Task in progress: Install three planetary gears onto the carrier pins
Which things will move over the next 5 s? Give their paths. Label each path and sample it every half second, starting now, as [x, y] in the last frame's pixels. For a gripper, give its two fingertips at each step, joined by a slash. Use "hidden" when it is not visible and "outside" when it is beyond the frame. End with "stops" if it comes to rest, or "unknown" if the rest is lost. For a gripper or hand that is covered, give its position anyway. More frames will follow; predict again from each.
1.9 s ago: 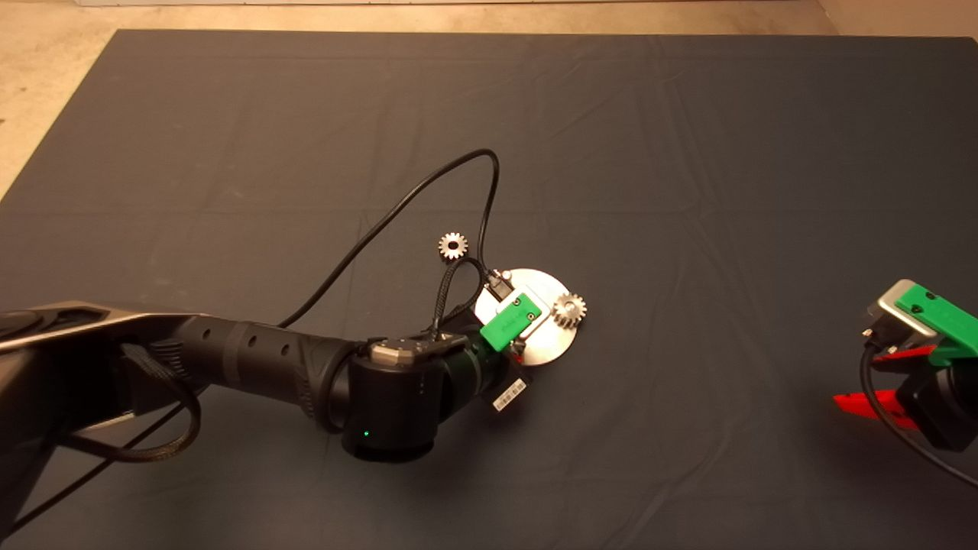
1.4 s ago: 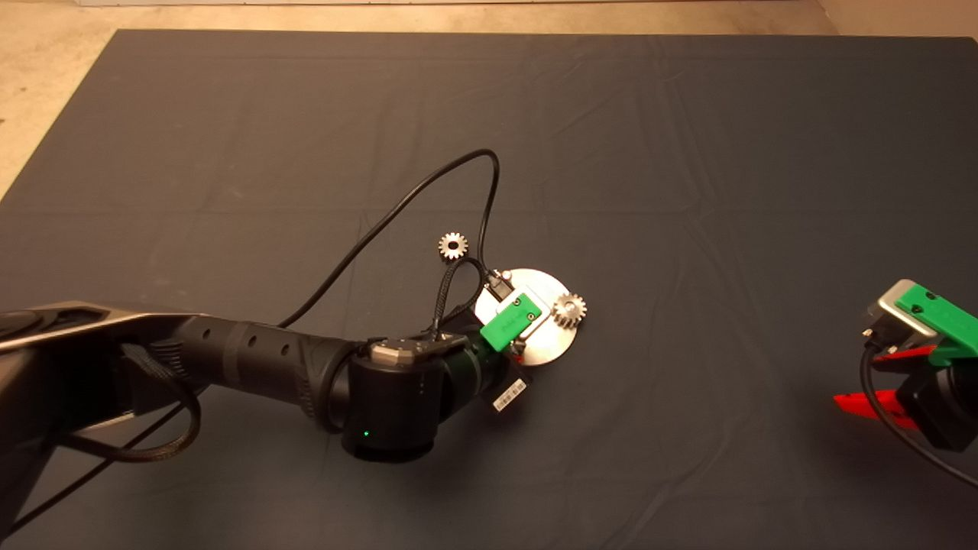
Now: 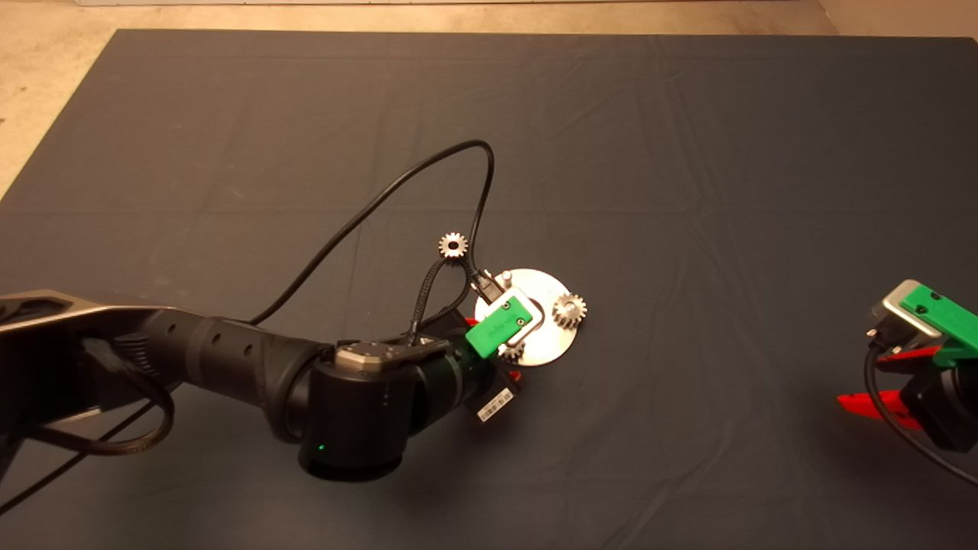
robot's left gripper: [482, 332]/[513, 367] [413, 309]/[448, 347] [393, 282]/[428, 318] [420, 264]/[454, 296] [431, 252]/[464, 283] [431, 244]/[463, 274] [430, 240]/[461, 269] [430, 235]/[460, 263] [431, 232]/[461, 259] [436, 235]/[460, 258] [441, 238]/[460, 255]

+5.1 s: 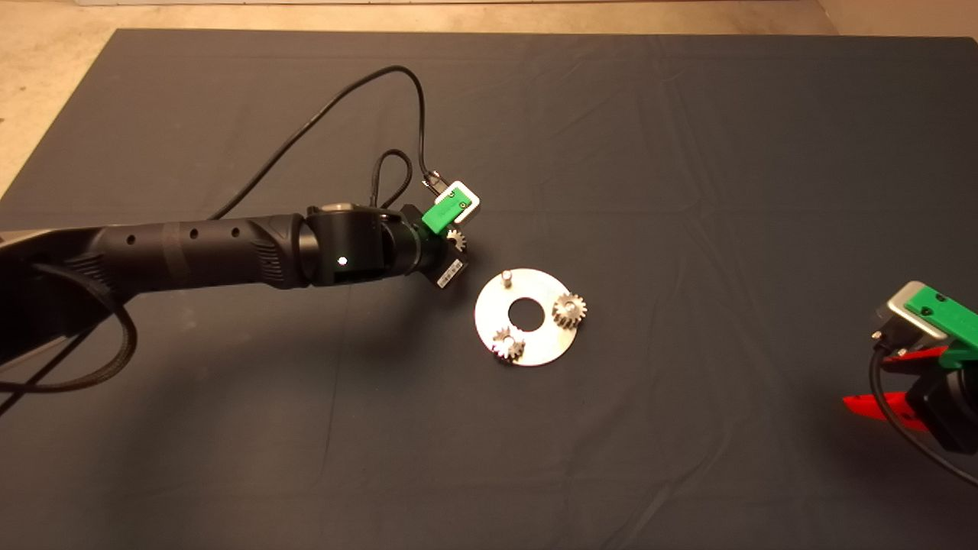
small silver gear: [452, 240] [452, 240] [450, 248] [461, 249] [474, 249] [491, 253] [514, 262] [507, 276] [502, 271] [506, 264] [509, 263]
robot's left gripper: [442, 238]/[459, 254] [443, 240]/[458, 253] [443, 248]/[455, 260] [450, 261]/[461, 273] [465, 249]/[475, 261] [482, 253]/[492, 265] [506, 261]/[517, 273] [500, 273]/[510, 284] [495, 272]/[505, 283] [500, 265]/[510, 275] [503, 264]/[513, 274]

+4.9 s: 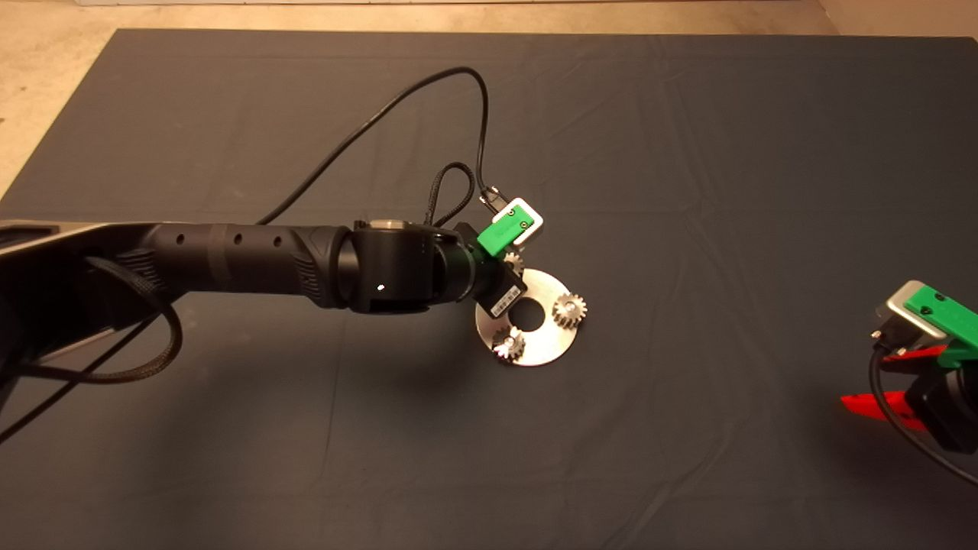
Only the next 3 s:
robot's left gripper: [503, 264]/[513, 274] [502, 268]/[512, 278] [501, 267]/[513, 279] [500, 266]/[514, 281] [499, 264]/[517, 282] [492, 272]/[512, 293] [428, 330]/[449, 358]
robot's right gripper: [849, 395]/[881, 365] [851, 395]/[884, 365] [858, 396]/[890, 366] [858, 396]/[890, 366] [858, 396]/[890, 366] [844, 394]/[875, 363] [721, 436]/[738, 397]

